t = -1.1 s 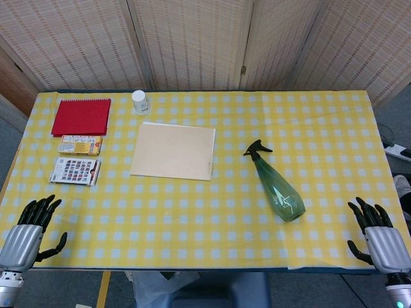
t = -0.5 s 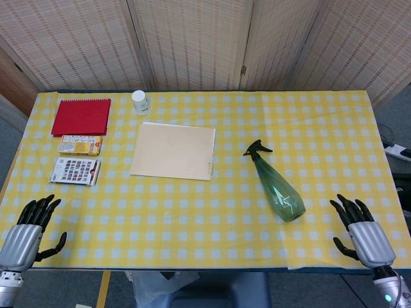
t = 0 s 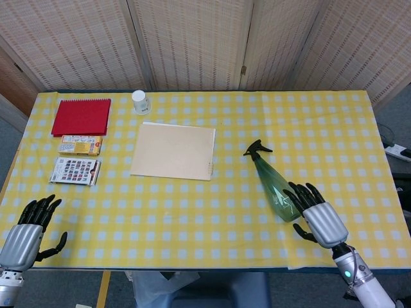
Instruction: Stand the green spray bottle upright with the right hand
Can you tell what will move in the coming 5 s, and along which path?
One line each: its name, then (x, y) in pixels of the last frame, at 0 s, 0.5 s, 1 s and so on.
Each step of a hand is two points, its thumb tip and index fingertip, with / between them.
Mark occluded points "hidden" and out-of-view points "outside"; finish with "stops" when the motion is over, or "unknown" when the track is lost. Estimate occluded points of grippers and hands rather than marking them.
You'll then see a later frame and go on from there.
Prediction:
green spray bottle: (278, 187) (278, 187) (283, 181) (290, 174) (290, 174) (290, 174) (290, 174) (288, 176) (286, 172) (283, 163) (288, 174)
left hand: (66, 232)/(62, 200) (62, 232)/(57, 199) (62, 232)/(57, 199) (64, 232)/(59, 200) (61, 233)/(56, 199) (57, 234)/(51, 199) (55, 235)/(49, 200) (53, 234)/(48, 200) (54, 234)/(49, 200) (58, 234)/(53, 200) (58, 234)/(53, 200)
right hand: (294, 224)/(283, 190) (270, 214)/(258, 182) (291, 206)/(282, 175) (306, 193)/(302, 160) (291, 189)/(288, 156) (276, 185)/(274, 153) (270, 184)/(268, 154) (270, 180)/(270, 155) (269, 173)/(274, 151) (270, 166)/(281, 143) (277, 178)/(290, 155)

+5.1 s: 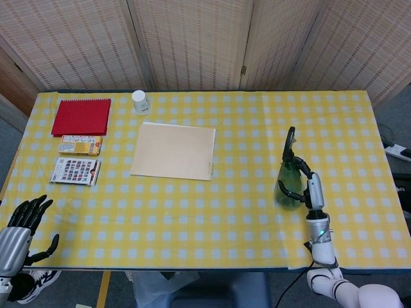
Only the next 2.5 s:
green spray bottle: (290, 176) (297, 182) (304, 186) (308, 189) stops
right hand: (279, 181)/(292, 158) (286, 189)/(291, 164) (297, 199)/(307, 167) (313, 209)/(327, 176) (342, 223)/(356, 187) (365, 230)/(372, 193)

